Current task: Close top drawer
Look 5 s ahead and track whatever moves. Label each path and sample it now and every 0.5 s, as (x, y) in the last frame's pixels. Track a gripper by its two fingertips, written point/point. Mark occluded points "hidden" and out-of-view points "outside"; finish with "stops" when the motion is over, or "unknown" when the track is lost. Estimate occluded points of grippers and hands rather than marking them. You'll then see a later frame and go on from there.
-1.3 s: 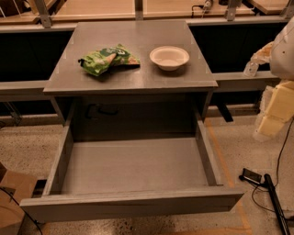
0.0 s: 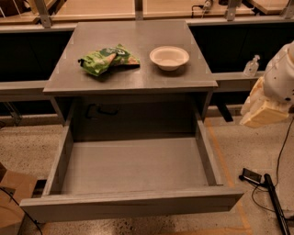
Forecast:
grey wooden drawer: (133, 161) (133, 161) (133, 161) (133, 161) (133, 161) (133, 161) (133, 161) (133, 152) (133, 145) (133, 139) (133, 136)
robot gripper with yellow fingers: (242, 123)/(242, 113) (238, 136)/(239, 127) (235, 149)/(236, 142) (232, 169)/(232, 162) (226, 197)/(225, 191) (218, 225)/(216, 218) (208, 233)/(207, 228) (203, 227)/(202, 222) (195, 210)/(194, 205) (186, 187)/(185, 183) (179, 167)/(177, 163)

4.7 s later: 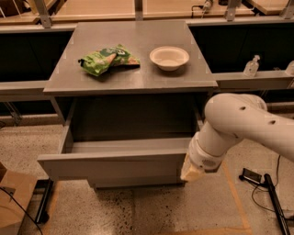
grey wooden drawer: (133, 137) (133, 136) (133, 135) (133, 135) (133, 135) (133, 133) (133, 128) (132, 121) (132, 119) (132, 119) (132, 117)
robot gripper with yellow fingers: (183, 179)/(181, 175) (177, 160)/(175, 157) (170, 141)/(169, 138) (175, 144)/(174, 141) (180, 153)/(178, 149) (179, 163)/(177, 160) (177, 161)/(175, 158) (176, 152)/(174, 149) (175, 150)/(173, 146) (170, 138)/(169, 135) (168, 132)/(166, 129)

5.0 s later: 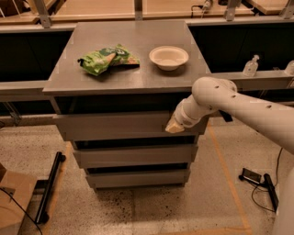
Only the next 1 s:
robot gripper with yellow fingers: (168, 132)/(166, 129) (169, 132)/(167, 129) (170, 140)/(167, 138)

